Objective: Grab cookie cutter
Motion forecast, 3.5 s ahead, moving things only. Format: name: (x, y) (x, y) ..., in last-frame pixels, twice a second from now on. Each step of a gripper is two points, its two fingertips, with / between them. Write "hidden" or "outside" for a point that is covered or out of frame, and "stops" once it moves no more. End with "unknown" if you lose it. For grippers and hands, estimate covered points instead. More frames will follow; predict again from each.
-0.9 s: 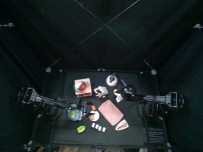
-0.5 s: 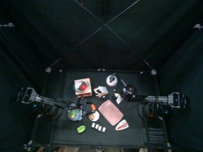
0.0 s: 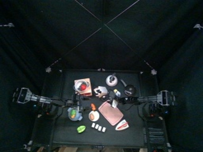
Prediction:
left gripper: (91, 107)/(89, 99) (87, 106)/(86, 97) stops
right gripper: (107, 102)/(109, 95) (102, 100)/(105, 94) (102, 100)/(104, 94) (102, 101)/(104, 95) (102, 101)/(104, 96) (103, 102)/(105, 97) (103, 101)/(104, 98) (103, 101)/(104, 99)

